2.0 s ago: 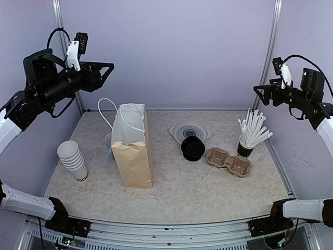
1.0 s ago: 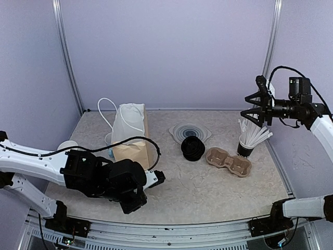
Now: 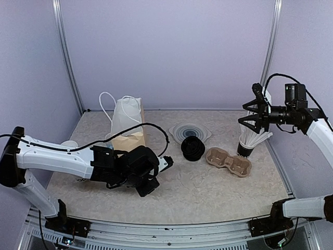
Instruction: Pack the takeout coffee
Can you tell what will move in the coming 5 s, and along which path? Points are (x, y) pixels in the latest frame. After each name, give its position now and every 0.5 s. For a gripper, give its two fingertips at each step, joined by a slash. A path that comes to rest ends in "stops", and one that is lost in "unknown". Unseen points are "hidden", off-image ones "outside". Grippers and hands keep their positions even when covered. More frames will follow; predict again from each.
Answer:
brown paper bag: (129, 137) (128, 141) (132, 135) (138, 127) (138, 127) (138, 126) (139, 117) stops
robot's left gripper: (155, 180)/(155, 180) (136, 172)/(136, 172) (152, 161)/(152, 161) (168, 137)/(168, 137) (162, 107)/(162, 107) (142, 138)/(142, 138) (145, 128)/(148, 129) (86, 132)/(97, 132) (73, 145)/(81, 145) (73, 147)/(76, 147) (75, 148)/(75, 148)
robot's right gripper: (239, 121)/(243, 107) (238, 121)/(242, 108) (238, 121)/(242, 108) (238, 122)/(243, 108) (238, 123)/(242, 109) (236, 124)/(240, 111) (237, 124)/(241, 110) (231, 128)/(234, 116) (230, 130)/(232, 118) stops

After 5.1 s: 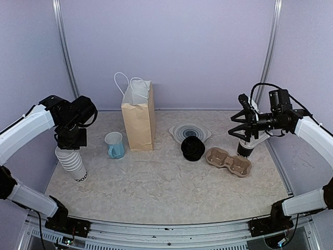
stack of white paper cups: (72, 162) (75, 155) (86, 146) (92, 139) (94, 144) stops
white paper cup: (69, 156) (70, 149) (82, 139) (88, 130) (89, 125) (98, 116) (129, 122) hidden (172, 184) stops
robot's left gripper: (75, 147)/(75, 147) (74, 137)/(74, 137) (91, 134)/(91, 134) (92, 124)/(92, 124) (99, 119)/(99, 119) (96, 96)/(96, 96) (150, 151)/(150, 151) (173, 181)/(173, 181) (177, 182)/(182, 192) (180, 122)/(191, 129) (192, 145)/(200, 148)
robot's right gripper: (229, 132)/(231, 119) (228, 133)/(231, 120) (228, 133)/(230, 120) (228, 133)/(230, 120) (228, 133)/(230, 120) (227, 131)/(229, 118) (216, 135)/(218, 123) (212, 136)/(213, 125) (211, 140)/(212, 128) (211, 122)/(214, 112) (218, 120)/(222, 110)

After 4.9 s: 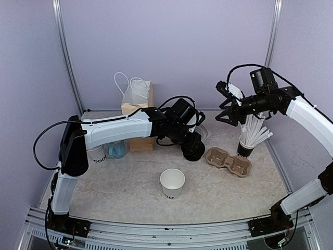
black cup lid: (193, 146) (193, 146) (193, 146) (191, 141) (187, 128) (182, 114) (185, 107) (187, 103) (188, 104) (187, 106) (188, 115)
robot's left gripper: (192, 142)/(200, 146) (195, 145)/(203, 148) (196, 147)/(200, 148) (196, 147)/(197, 148) (195, 136)/(196, 136) (188, 120)/(188, 120) (186, 109)/(186, 109) (187, 104)/(187, 105) (188, 106)/(188, 106) (189, 106)/(189, 107) (177, 117)/(180, 120)
robot's right gripper: (217, 118)/(221, 108) (219, 123)/(223, 112) (219, 123)/(224, 112) (220, 124)/(224, 114) (219, 123)/(224, 111) (217, 124)/(214, 104) (197, 114)/(193, 95) (192, 114)/(187, 98) (192, 113)/(186, 98) (190, 111)/(184, 99) (188, 120)/(185, 108)

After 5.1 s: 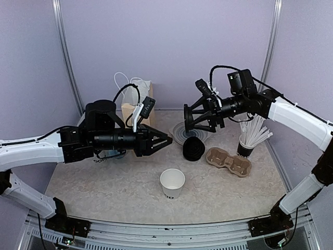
black cup lid: (188, 118) (182, 152) (180, 165) (178, 173) (178, 172) (180, 173) (179, 176) (180, 178) (187, 181) (181, 183) (179, 183)
robot's left gripper: (167, 137)/(171, 140) (147, 183)/(148, 183) (163, 187)/(164, 188) (162, 186)/(164, 187) (162, 186)/(164, 187) (162, 186)/(164, 187) (163, 187)/(165, 187) (163, 187)/(165, 188) (159, 190)/(161, 191) (161, 191)/(163, 191) (163, 191)/(165, 192)
robot's right gripper: (189, 126)/(188, 112) (188, 158)/(183, 140) (185, 178)/(178, 161) (183, 181)/(176, 165) (182, 180)/(175, 165) (185, 180)/(178, 164) (184, 184)/(177, 169) (184, 185)/(176, 169) (194, 187)/(183, 173) (186, 188)/(174, 174) (184, 188)/(173, 174)

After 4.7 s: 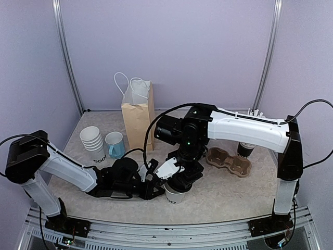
white paper cup: (176, 189) (176, 189) (176, 189) (176, 189) (176, 189) (176, 189) (175, 189) (175, 187) (174, 187) (174, 188) (168, 193)
black cup lid: (180, 183) (178, 184) (176, 184) (176, 184) (176, 184) (176, 184) (175, 183) (175, 181) (175, 182) (174, 183) (168, 188)
robot's left gripper: (162, 191)/(164, 191) (163, 192)/(165, 192) (160, 190)/(163, 191) (148, 180)/(154, 181) (159, 168)/(165, 168) (163, 173)/(168, 173) (166, 174)/(170, 175) (169, 172)/(172, 171) (170, 171)/(173, 171) (164, 166)/(171, 167) (150, 192)/(153, 194)
robot's right gripper: (186, 188)/(174, 174) (183, 190)/(171, 175) (183, 193)/(168, 174) (187, 171)/(179, 153) (191, 182)/(190, 169) (188, 185)/(187, 175) (187, 186)/(186, 177) (186, 186)/(186, 180) (187, 185)/(187, 180) (189, 187)/(187, 177) (189, 206)/(184, 195)

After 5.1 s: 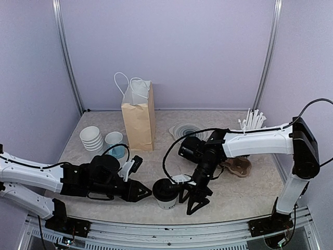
robot's left gripper: (146, 191)/(151, 192) (146, 187)/(150, 188) (149, 183)/(152, 183) (152, 184)/(156, 184) (154, 184)/(158, 184) (157, 182)/(160, 182) (157, 179)/(161, 180) (154, 154)/(165, 158) (119, 115)/(140, 114) (120, 118)/(138, 117) (119, 121)/(137, 120)
robot's right gripper: (188, 213)/(181, 202) (195, 197)/(192, 190) (186, 187)/(184, 183) (181, 195)/(180, 190) (179, 195)/(179, 192) (180, 196)/(181, 194) (181, 193)/(181, 189) (185, 181)/(181, 166) (177, 189)/(166, 167) (173, 199)/(162, 179) (169, 196)/(161, 180)

